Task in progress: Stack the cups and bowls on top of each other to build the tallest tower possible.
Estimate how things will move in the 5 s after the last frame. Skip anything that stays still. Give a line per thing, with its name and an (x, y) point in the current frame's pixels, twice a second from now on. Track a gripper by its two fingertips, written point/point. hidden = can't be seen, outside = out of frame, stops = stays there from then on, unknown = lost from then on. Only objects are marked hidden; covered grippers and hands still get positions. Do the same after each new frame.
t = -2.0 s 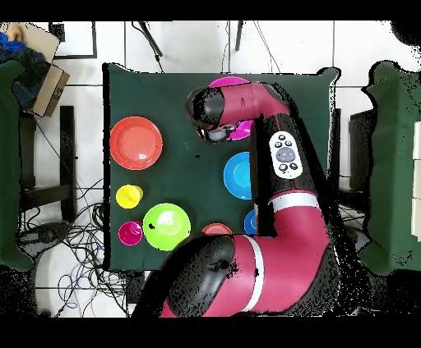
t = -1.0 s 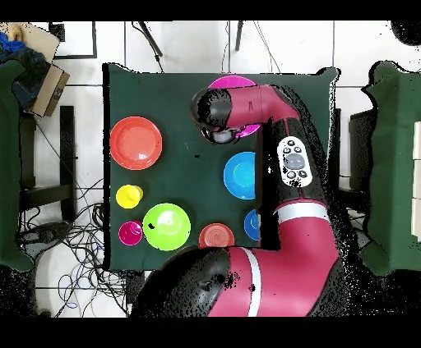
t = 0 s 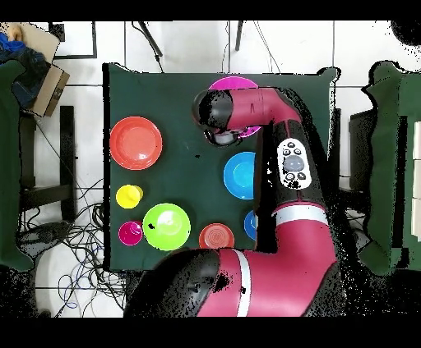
gripper: (221, 135)/(234, 133) (218, 135)/(231, 133) (218, 132)/(230, 129) (217, 130)/(230, 128) (217, 132)/(229, 130) (216, 133)/(229, 130) (215, 132)/(227, 130) (214, 132)/(227, 130) (214, 133)/(226, 130) (213, 133)/(226, 131) (211, 133)/(223, 130)

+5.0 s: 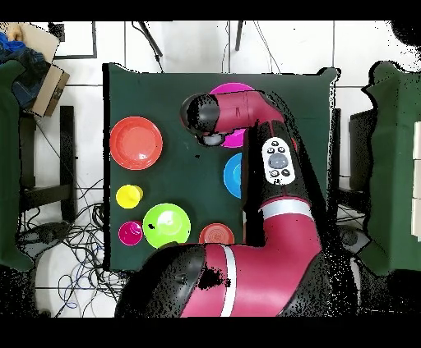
gripper: (210, 133)/(222, 130) (208, 132)/(220, 129) (208, 131)/(220, 128) (207, 128)/(220, 126) (207, 128)/(219, 125) (206, 128)/(219, 126) (205, 128)/(217, 126) (204, 129)/(217, 126) (204, 129)/(216, 127) (204, 132)/(216, 129) (202, 138)/(215, 135)

